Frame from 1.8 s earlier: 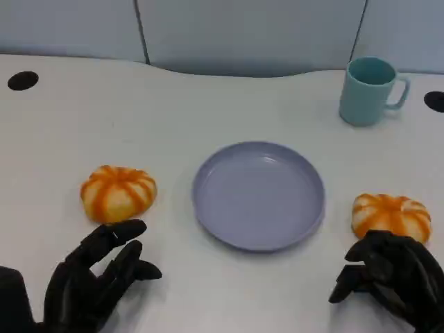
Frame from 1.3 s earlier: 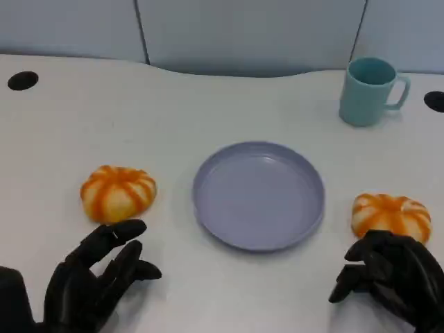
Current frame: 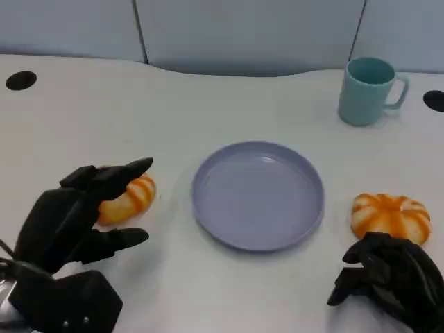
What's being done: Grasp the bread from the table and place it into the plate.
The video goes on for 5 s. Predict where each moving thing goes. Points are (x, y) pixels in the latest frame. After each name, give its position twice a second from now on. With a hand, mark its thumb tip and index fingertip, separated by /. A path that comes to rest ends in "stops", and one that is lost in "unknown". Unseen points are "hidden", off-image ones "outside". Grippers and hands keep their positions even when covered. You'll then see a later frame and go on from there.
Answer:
orange striped bread roll: (119, 194) (119, 194) (119, 194) (119, 194) (119, 194) (120, 194) (119, 196) (117, 199) (128, 180) (156, 150) (192, 132)
left robot hand: (147, 235)/(151, 161) (137, 228)/(142, 160) (127, 220)/(133, 159) (121, 216)/(132, 164) (117, 214)/(138, 173) (120, 214)/(141, 176) (122, 216)/(138, 178) (124, 218)/(134, 180) (136, 204)/(144, 167) (164, 177)/(171, 141) (198, 161)/(208, 126)
right robot hand: (330, 303)/(343, 260) (329, 303)/(343, 260) (328, 304)/(343, 261) (329, 306)/(344, 263) (331, 310)/(347, 266) (332, 313)/(349, 269) (332, 314)/(349, 270) (332, 314)/(349, 269) (331, 313)/(348, 269) (329, 313)/(347, 269) (327, 312)/(344, 268)

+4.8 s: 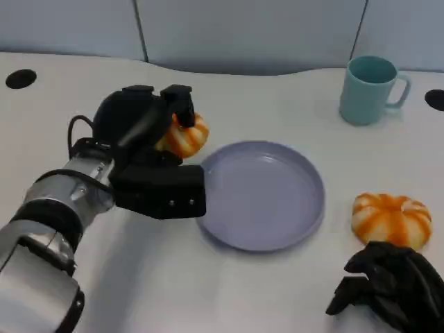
orange striped bread roll: (173, 133) (222, 132) (258, 156) (264, 175) (257, 190) (258, 205) stops
left robot hand: (180, 161)/(188, 126) (225, 160)/(237, 126) (257, 184)/(275, 151) (258, 200)/(284, 171) (250, 208)/(284, 175) (250, 204)/(285, 162) (261, 169)/(278, 117) (227, 143)/(243, 90) (189, 144)/(199, 90) (183, 168)/(168, 118) (166, 215)/(148, 162)
right robot hand: (328, 312)/(345, 269) (325, 311)/(342, 267) (320, 313)/(335, 268) (314, 314)/(330, 268) (313, 314)/(328, 268) (312, 313)/(327, 268) (314, 312)/(329, 267) (320, 309)/(334, 264) stops

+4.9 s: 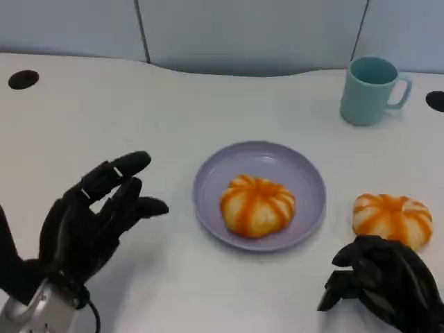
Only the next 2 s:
left robot hand: (167, 210)/(149, 157) (162, 236)/(142, 184) (157, 263)/(136, 212) (159, 272)/(136, 223) (160, 269)/(137, 221)
right robot hand: (320, 309)/(333, 262) (322, 310)/(335, 263) (324, 310)/(337, 265) (332, 309)/(345, 263) (336, 306)/(350, 261)

